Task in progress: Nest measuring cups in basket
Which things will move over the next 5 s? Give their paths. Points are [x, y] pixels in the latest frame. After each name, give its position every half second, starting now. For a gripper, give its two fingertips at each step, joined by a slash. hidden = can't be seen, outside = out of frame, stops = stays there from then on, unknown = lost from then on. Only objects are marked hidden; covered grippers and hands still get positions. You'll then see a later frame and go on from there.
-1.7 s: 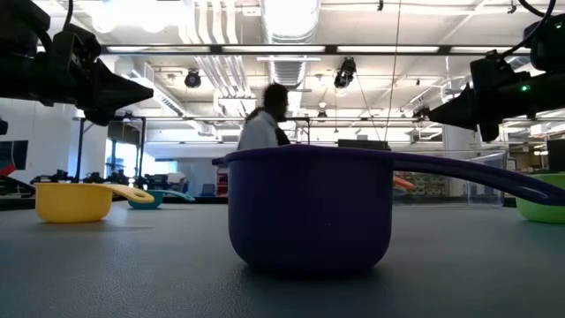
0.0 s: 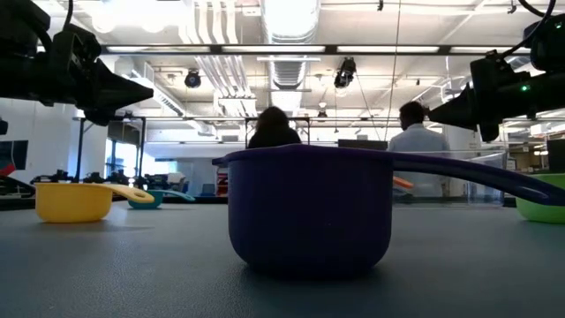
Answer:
robot's right gripper: [428, 144]/[429, 146] [428, 144]/[429, 146] [428, 144]/[429, 146] [428, 144]/[429, 146] [428, 145]/[429, 145] [426, 122]/[427, 124] [432, 67]/[433, 70] [396, 20]/[397, 23] [394, 28]/[395, 31] [413, 37]/[414, 41] [442, 96]/[443, 100]

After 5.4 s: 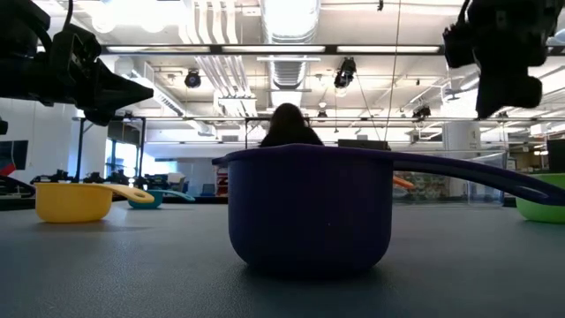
green measuring cup: [554, 197] [554, 197] [554, 197] [546, 196] [489, 143] [406, 65] [359, 80] [329, 102] hidden hidden hidden
robot's right gripper: [475, 136]/[476, 140] [496, 157]/[502, 166] [522, 191]/[531, 199] [535, 209]/[543, 213] [498, 172]/[498, 172] [390, 69]/[390, 69] [344, 99]/[344, 99] [324, 139]/[324, 139] [317, 128]/[317, 131] stops

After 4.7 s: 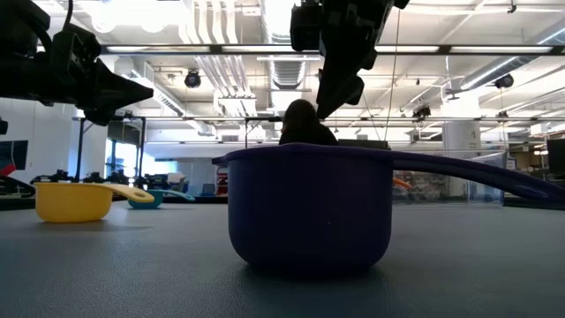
robot's left gripper: [151, 93]/[151, 93] [151, 93]/[151, 93] [151, 93]/[151, 93] outside outside outside [255, 22]/[255, 22] [289, 52]/[289, 52] [290, 79]/[290, 79] [251, 117]/[251, 117] [257, 133]/[257, 133]
robot's right gripper: [318, 124]/[317, 133] [314, 102]/[314, 111] [335, 40]/[334, 52] [353, 61]/[352, 70] [349, 59]/[348, 68] [362, 77]/[361, 85] [386, 102]/[385, 109] [412, 148]/[408, 152] [398, 152]/[395, 157] [374, 137]/[377, 144] [374, 132]/[377, 140]

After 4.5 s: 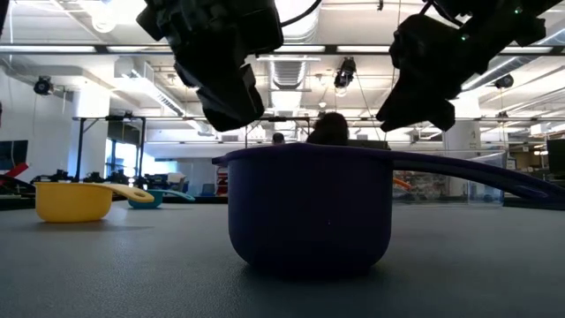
robot's left gripper: [251, 117]/[251, 117] [257, 133]/[257, 133] [308, 154]/[308, 153] [299, 182]/[299, 182] [300, 167]/[300, 167] [319, 165]/[319, 165] [318, 151]/[318, 151] [298, 150]/[298, 150] [301, 169]/[301, 169] [315, 170]/[315, 170] [275, 118]/[275, 118]
robot's right gripper: [374, 137]/[377, 144] [374, 132]/[377, 140] [377, 158]/[379, 163] [377, 217]/[378, 220] [357, 210]/[359, 214] [355, 208]/[357, 212] [344, 198]/[347, 203] [345, 197]/[347, 204] [345, 197]/[347, 203] [344, 197]/[347, 203] [354, 178]/[356, 184]

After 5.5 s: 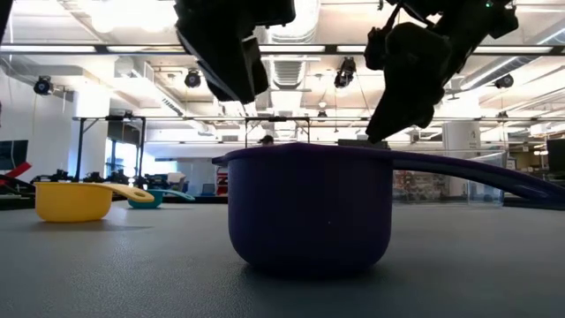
purple measuring cup: [328, 205] [328, 205] [328, 205] [328, 205] [323, 202] [302, 162] [279, 125] [298, 116] [290, 148] [291, 158] [293, 178]
robot's left gripper: [247, 100]/[247, 100] [229, 123]/[229, 123] [249, 156]/[249, 156] [277, 148]/[274, 132] [275, 191]/[271, 156] [268, 199]/[268, 189] [268, 141]/[268, 140] [285, 120]/[285, 120] [277, 143]/[277, 143] [276, 146]/[279, 143] [251, 145]/[256, 137]
robot's right gripper: [362, 153]/[364, 158] [363, 155]/[365, 159] [362, 155]/[364, 159] [363, 156]/[365, 160] [366, 161]/[368, 164] [369, 164]/[370, 167] stops

